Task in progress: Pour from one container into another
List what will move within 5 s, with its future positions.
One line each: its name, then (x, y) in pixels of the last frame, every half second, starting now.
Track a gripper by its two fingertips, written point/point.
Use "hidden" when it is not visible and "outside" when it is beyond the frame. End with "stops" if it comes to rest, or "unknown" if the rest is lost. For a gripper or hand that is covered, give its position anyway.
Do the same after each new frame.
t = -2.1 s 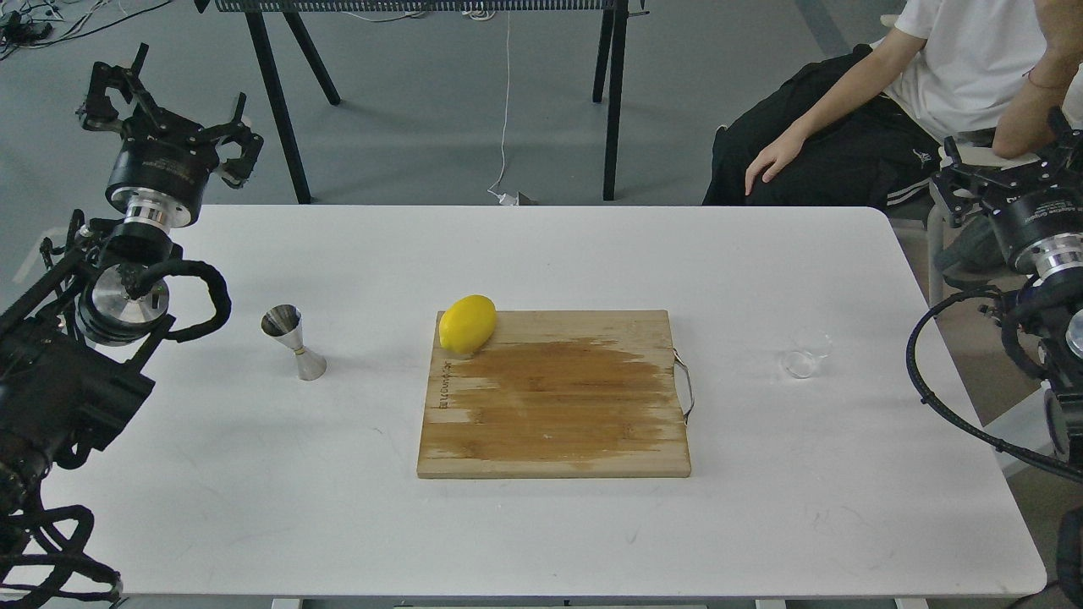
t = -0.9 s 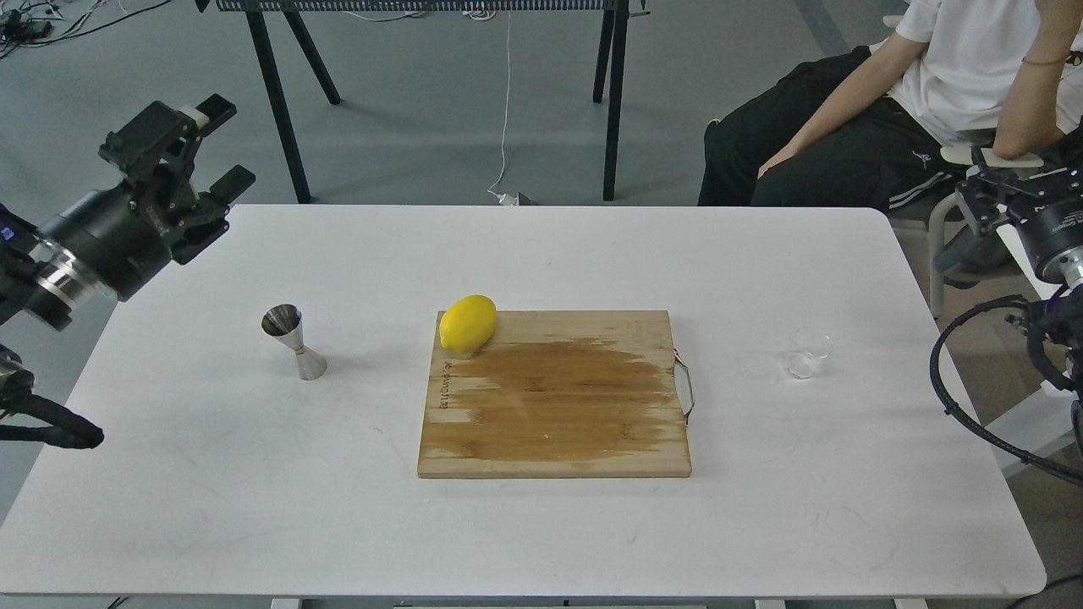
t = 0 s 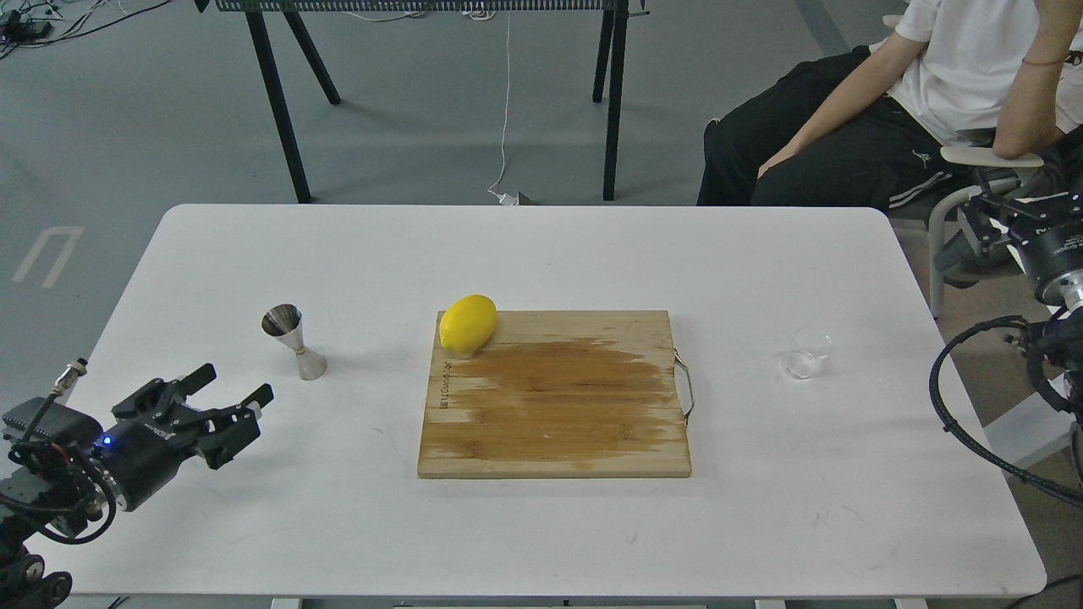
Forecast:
steel jigger: (294, 342) (294, 342) (294, 342) (294, 342) (294, 338) (305, 301) (450, 252) (558, 345) (566, 358) (573, 372) (567, 372)
robot's left gripper: (273, 400)/(223, 380) (298, 387)/(249, 370) (319, 359)/(282, 348) (314, 350)/(282, 340) (318, 339)/(308, 336) (307, 300)/(299, 298) (484, 271)/(480, 264) (569, 366)/(565, 357) (593, 395)/(587, 381) (585, 392)/(576, 373) (585, 406)/(564, 360)
robot's right gripper: outside/(986, 168) outside/(985, 171) outside/(986, 174) outside/(987, 172) outside/(988, 172) outside/(992, 171) outside/(1057, 161) outside/(1067, 172) outside/(1072, 177) stops

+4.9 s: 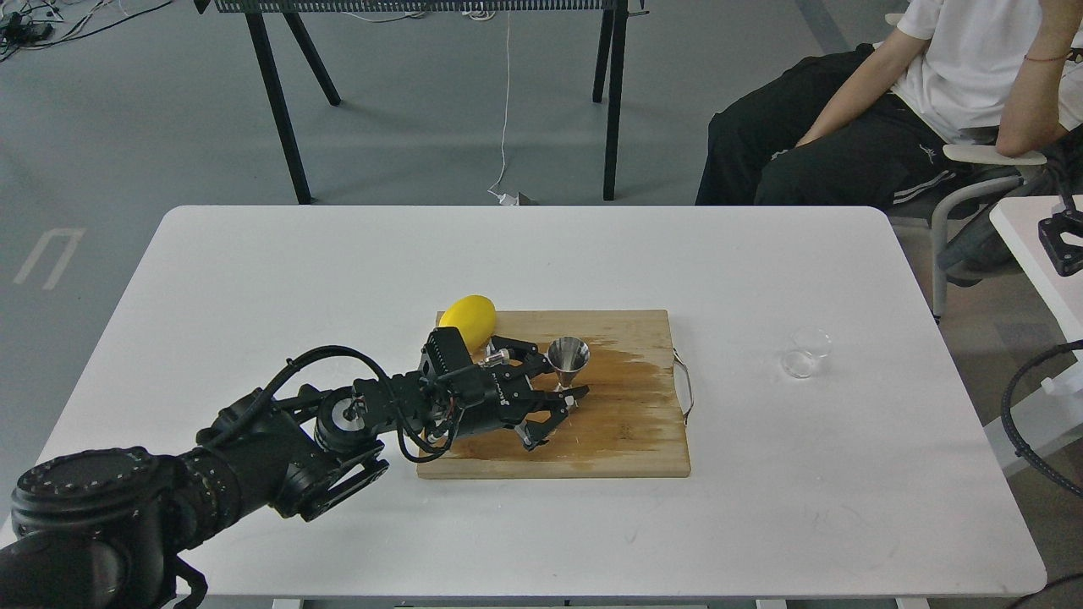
robot's left gripper: (586, 404)/(568, 362) (558, 421)/(534, 370) (503, 432)/(478, 372) (406, 202)/(362, 195) (271, 46)/(312, 112) (179, 77)/(252, 131) (154, 67)/(235, 116) (123, 47)/(212, 93) (119, 41)/(209, 87) (101, 32)/(193, 79) (94, 28)/(188, 76)
robot's right gripper: outside/(1072, 185) outside/(1071, 189) outside/(1081, 194) outside outside/(1052, 240) (1031, 311)/(944, 326) (898, 345)/(829, 359) (859, 363)/(795, 375) (845, 340)/(791, 351) (826, 346)/(789, 353) (804, 341)/(783, 346)

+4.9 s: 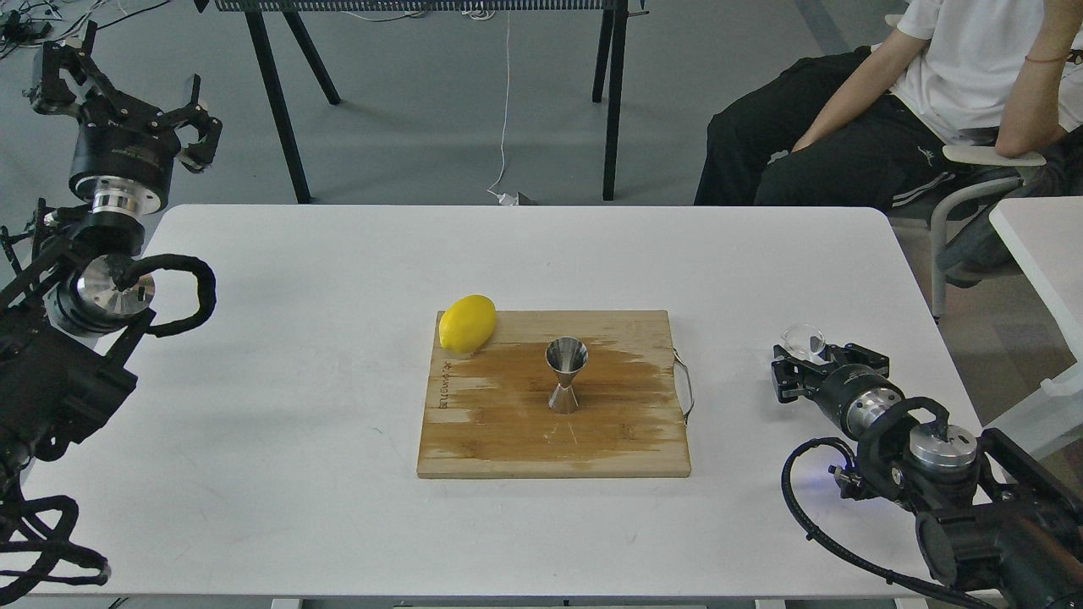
small clear glass cup: (800, 348) (758, 298) (675, 305) (606, 316) (596, 313) (597, 310) (582, 323) (580, 325) (577, 326) (577, 318) (573, 318)
robot's left gripper: (96, 28)/(190, 77) (87, 25)/(181, 74) (79, 24)/(174, 74) (76, 24)/(171, 74) (71, 26)/(167, 77) stops
robot's right gripper: (810, 344)/(787, 349) (763, 293)/(745, 301) (658, 287)/(642, 303) (609, 295)/(599, 315) (601, 286)/(595, 307) (602, 280)/(599, 301) (585, 293)/(586, 313) (594, 284)/(595, 303) (579, 294)/(583, 312) (572, 296)/(580, 312) (567, 300)/(576, 313)

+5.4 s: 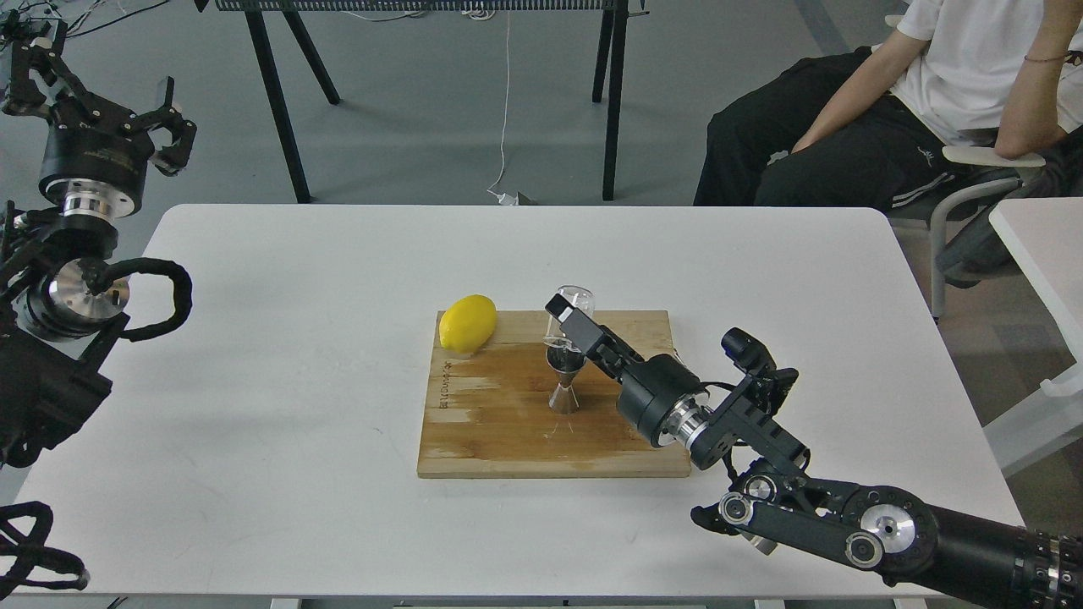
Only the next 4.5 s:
small clear glass cup: (570, 318) (587, 311) (647, 279) (728, 298) (777, 341) (783, 366) (785, 373) stops
robot's right gripper: (556, 303)/(567, 311) (569, 306)/(580, 314) (641, 249)/(637, 269) (749, 271)/(732, 288) (779, 334)/(760, 345) (785, 360)/(765, 369) (796, 367)/(761, 382) (825, 354)/(766, 376) (853, 240)/(786, 279) (950, 75)/(859, 116)

